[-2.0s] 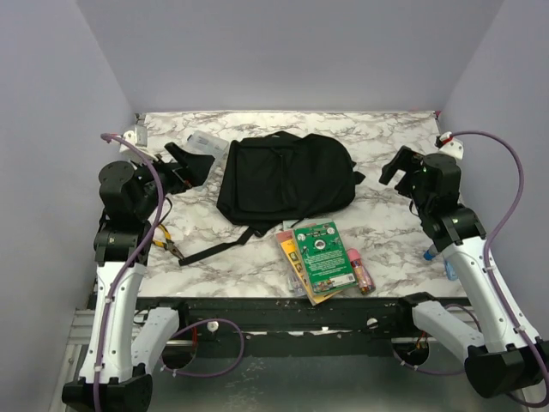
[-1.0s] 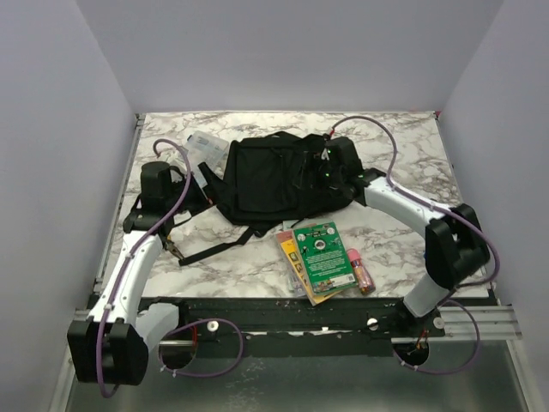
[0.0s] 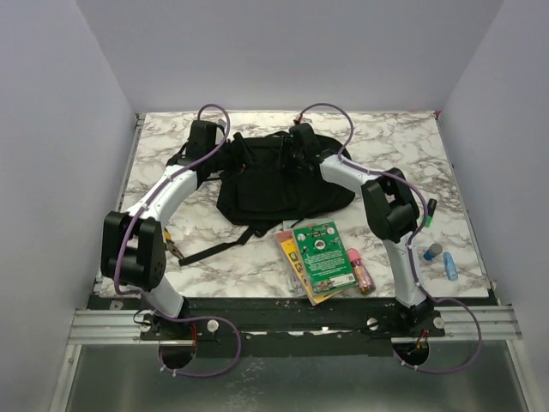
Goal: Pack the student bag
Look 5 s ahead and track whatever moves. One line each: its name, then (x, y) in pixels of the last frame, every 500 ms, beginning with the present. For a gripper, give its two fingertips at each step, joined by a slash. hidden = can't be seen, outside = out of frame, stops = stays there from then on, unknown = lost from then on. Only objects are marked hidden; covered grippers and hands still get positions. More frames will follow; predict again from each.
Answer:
robot's left gripper: (248, 177)/(264, 165) (257, 158)/(271, 147) (267, 149)/(281, 142) (270, 155)/(284, 149) (278, 158)/(284, 153) (280, 159)/(283, 157) (281, 155)/(285, 152) (283, 152)/(283, 152) (281, 159)/(281, 159) (281, 162)/(281, 162) (285, 173)/(285, 173)
robot's right gripper: (277, 163)/(290, 164) (285, 166)/(285, 166) (289, 166)/(289, 166) (287, 165)/(287, 165) (286, 164)/(286, 164) (286, 164)/(286, 164) (286, 165)/(286, 165) (286, 165)/(287, 165) (285, 166)/(293, 167) (290, 164)/(290, 164) (291, 160)/(291, 161)

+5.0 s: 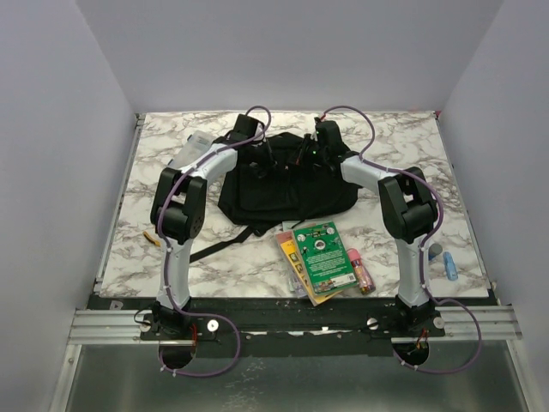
robot's left gripper: (285, 175)/(285, 175) (281, 192)/(281, 192) (283, 212)/(283, 212) (280, 215)/(290, 209) (268, 215)/(287, 210) (255, 213)/(277, 210) (258, 206)/(281, 200) (279, 182)/(297, 178) (278, 191)/(293, 188) (281, 191)/(291, 189) (282, 188)/(282, 188)
robot's right gripper: (291, 160)/(291, 160) (289, 158)/(289, 158) (287, 160)/(287, 160) (290, 169)/(300, 170) (308, 187)/(326, 187) (282, 184)/(301, 185) (294, 187)/(299, 187) (297, 189)/(297, 189) (295, 185)/(295, 185) stops

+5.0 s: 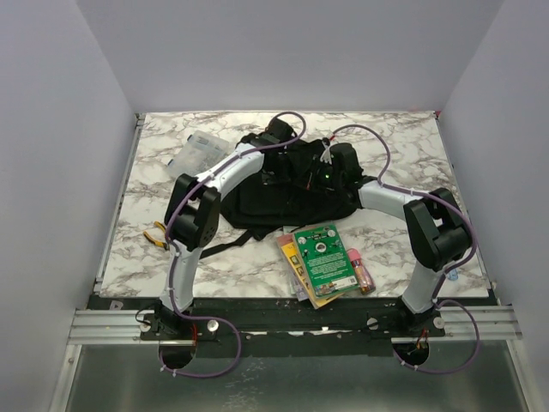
robot's left gripper: (282, 189)/(282, 189) (281, 181)/(281, 181) (268, 183)/(282, 183) (262, 191)/(281, 192) (264, 196)/(283, 198) (264, 194)/(283, 196) (261, 194)/(281, 195) (262, 196)/(282, 196) (262, 201)/(282, 198) (257, 202)/(277, 197) (256, 200)/(277, 196)
robot's right gripper: (295, 183)/(295, 183) (299, 185)/(302, 186) (296, 180)/(309, 180) (270, 171)/(289, 174) (278, 171)/(299, 175) (279, 170)/(294, 174) (280, 168)/(282, 169) (280, 176)/(286, 179) (279, 182)/(280, 183) (272, 173)/(272, 174) (281, 175)/(291, 181)

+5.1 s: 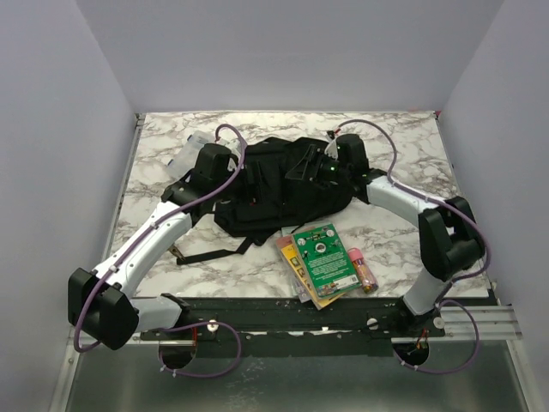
pink-capped pencil tube: (363, 270) (363, 270) (362, 270) (364, 267) (372, 262) (376, 259) (375, 259) (375, 258) (374, 255) (378, 217) (355, 187)
robot's left gripper: (256, 199)/(277, 196) (253, 191)/(274, 195) (254, 198)/(274, 203) (254, 199)/(274, 204) (253, 200)/(274, 204) (254, 199)/(274, 203) (254, 201)/(275, 205) (254, 201)/(275, 206) (253, 202)/(274, 205) (258, 198)/(276, 196) (272, 171)/(289, 171)
robot's right gripper: (287, 176)/(300, 182) (348, 212)/(368, 229) (364, 256)/(377, 284) (354, 256)/(362, 286) (360, 245)/(367, 275) (374, 236)/(383, 266) (387, 244)/(390, 274) (383, 248)/(387, 276) (381, 251)/(385, 267) (389, 212)/(397, 227) (360, 172)/(371, 179)

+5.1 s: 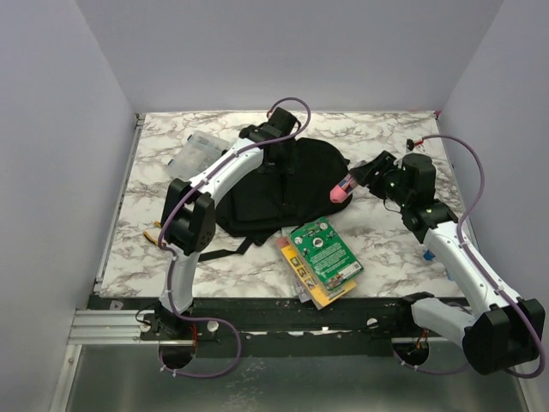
pink-capped pencil tube: (349, 182) (331, 181) (305, 179) (290, 182) (290, 184) (294, 184) (297, 185) hidden hidden hidden hidden
robot's left gripper: (271, 173)/(288, 174) (274, 181)/(277, 182) (276, 179)/(276, 179) (282, 181)/(282, 181) (284, 183)/(284, 183) (283, 182)/(283, 182) (282, 179)/(282, 179) (282, 179)/(282, 179) (282, 177)/(282, 177) (283, 177)/(283, 177) (286, 180)/(286, 180)
robot's right gripper: (353, 171)/(364, 178) (332, 176)/(342, 181) (302, 167)/(312, 173) (288, 173)/(297, 178) (287, 176)/(294, 183) (281, 183)/(285, 190) (290, 183)/(299, 191) (274, 185)/(277, 187) (284, 176)/(289, 182) (340, 167)/(356, 174) (418, 193)/(433, 208)

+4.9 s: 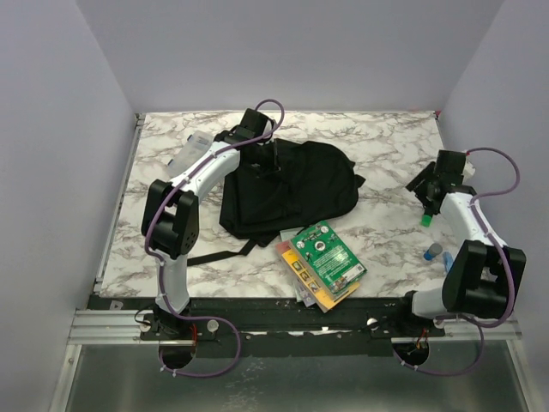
green and black highlighter: (429, 212) (429, 212) (429, 212) (424, 208) (406, 201) (351, 190) (291, 190) (284, 190) hidden hidden hidden
robot's right gripper: (410, 189)/(425, 204) (421, 204)/(438, 219) (422, 202)/(436, 214) (422, 202)/(430, 208) (409, 200)/(414, 204) (350, 174)/(355, 176) (288, 182)/(292, 184) (279, 183)/(282, 187) (276, 178)/(277, 182) (267, 196)/(270, 199) (281, 182)/(293, 188)

